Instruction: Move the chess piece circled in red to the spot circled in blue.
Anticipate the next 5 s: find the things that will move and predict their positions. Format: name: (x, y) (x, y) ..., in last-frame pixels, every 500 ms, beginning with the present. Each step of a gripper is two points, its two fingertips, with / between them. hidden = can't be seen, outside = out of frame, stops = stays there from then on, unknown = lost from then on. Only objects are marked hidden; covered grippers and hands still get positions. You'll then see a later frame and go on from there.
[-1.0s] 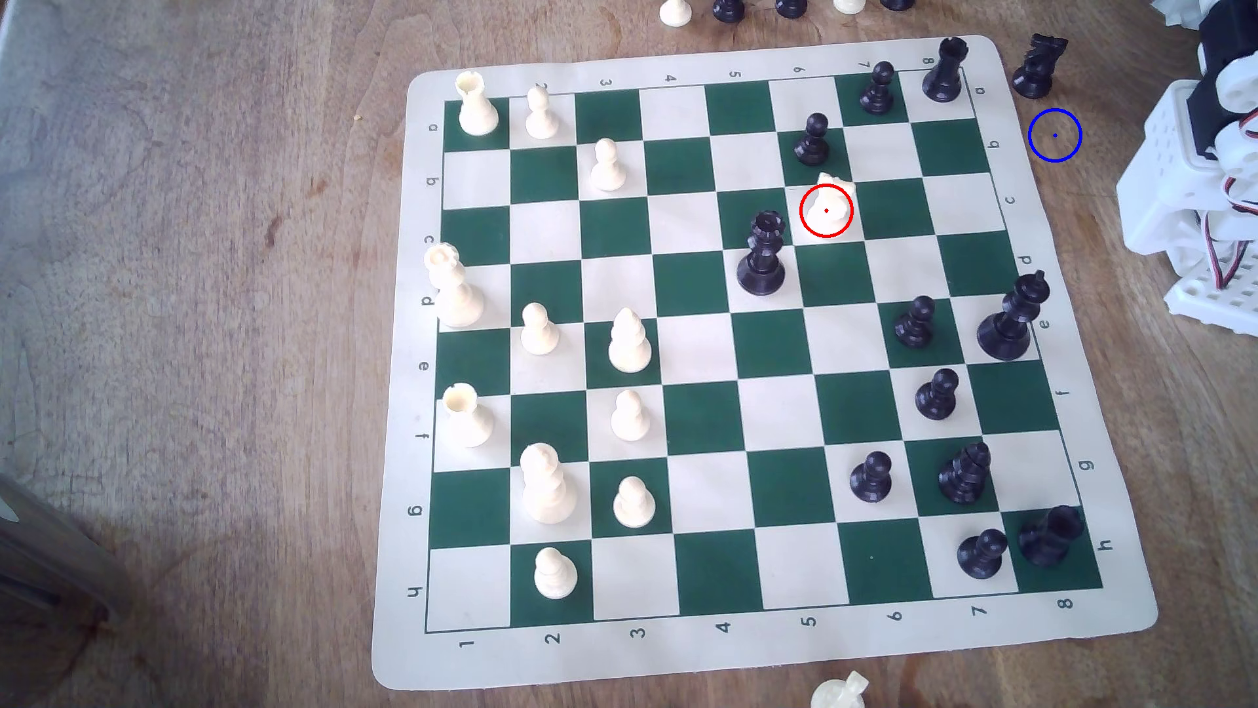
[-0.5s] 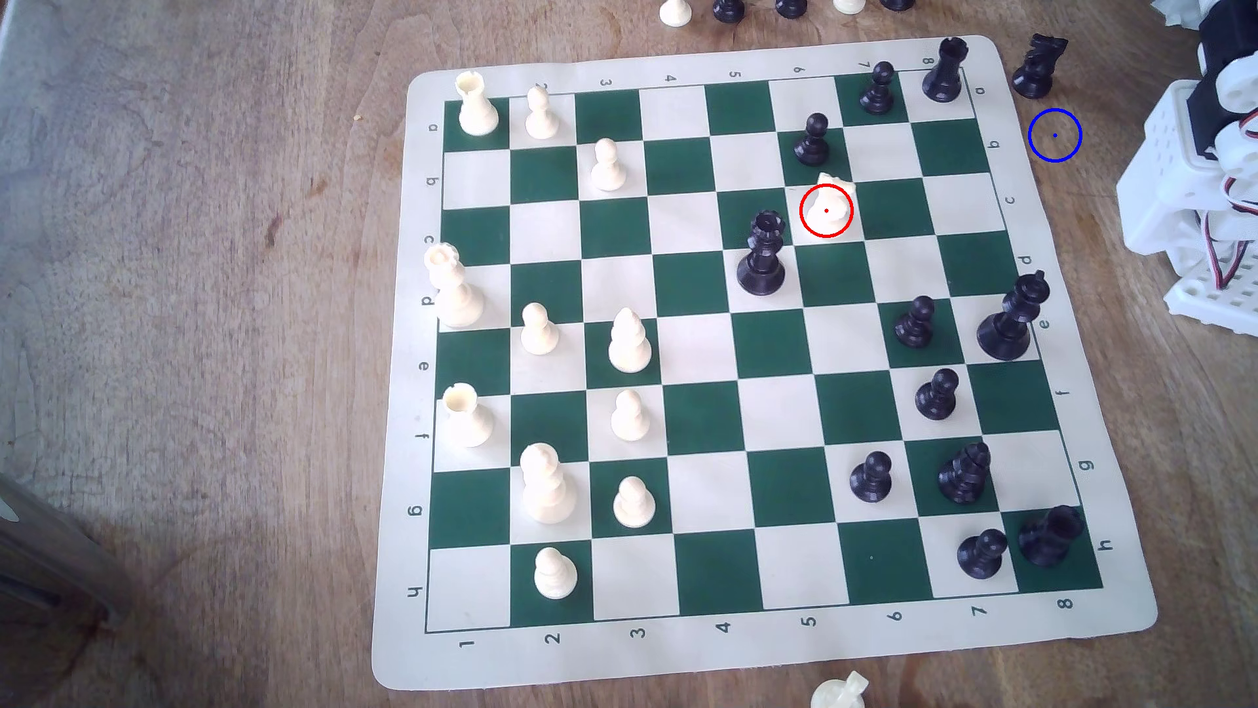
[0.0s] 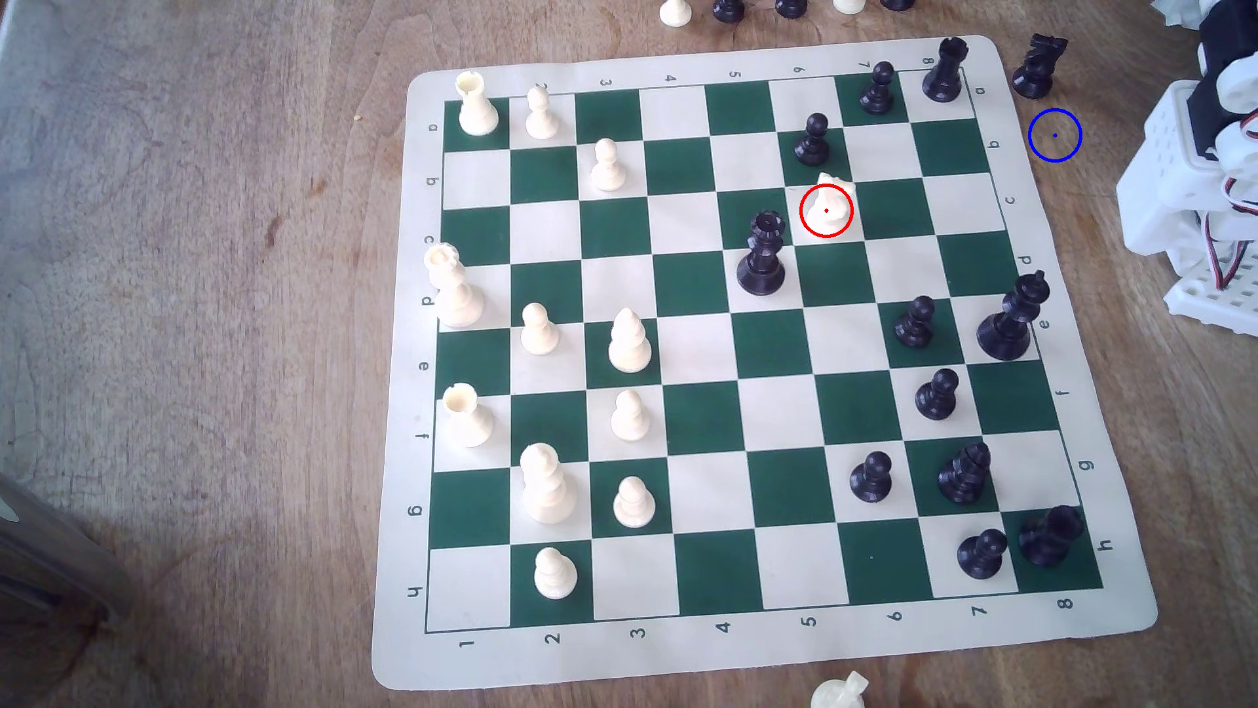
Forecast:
white knight chess piece: (830, 203) (830, 203) (830, 203) (830, 203) (830, 203) (830, 203) (861, 163) (914, 96) (966, 29) (1025, 65) (1062, 109)
gripper: outside outside (846, 46)/(845, 52) (842, 151)/(835, 169) (839, 174)/(833, 192) (822, 195)/(816, 213) (829, 199)/(827, 204) (843, 151)/(842, 156) outside (1060, 74)/(1057, 78) (1058, 93)/(1055, 97)

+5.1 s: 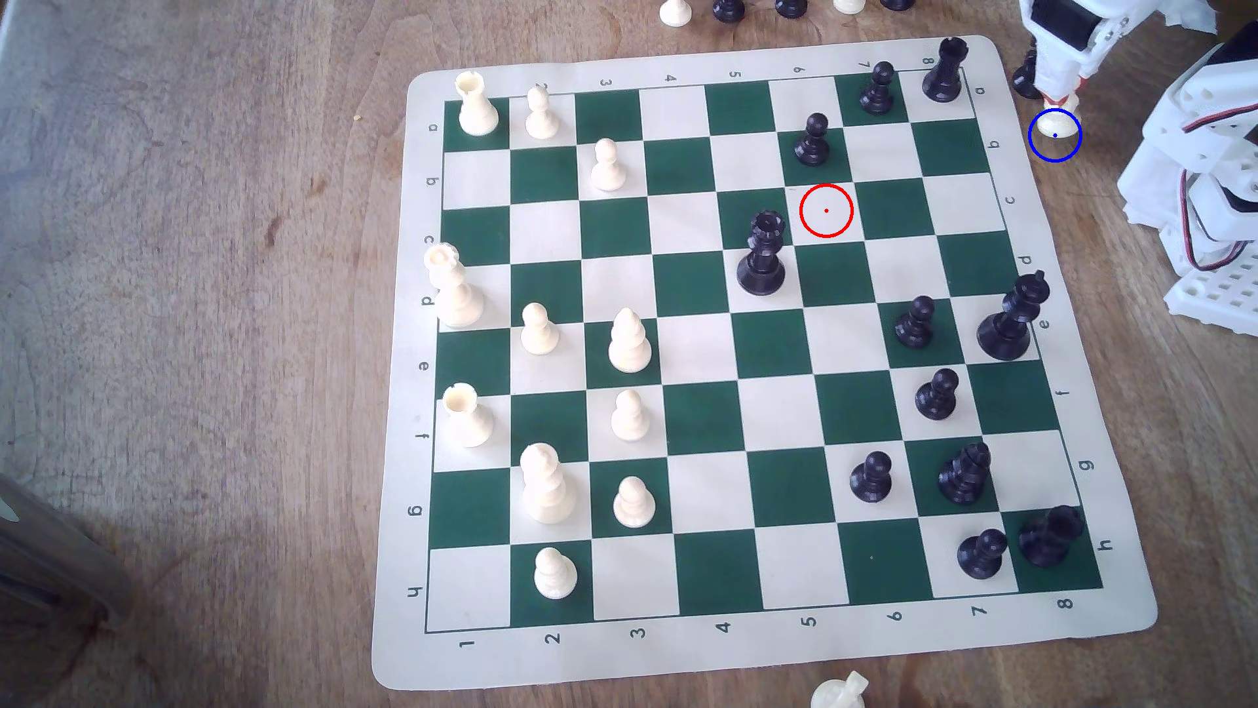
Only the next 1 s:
gripper: (1060, 95)/(1057, 99) (1059, 93)/(1041, 111) (1055, 31)/(1037, 50)

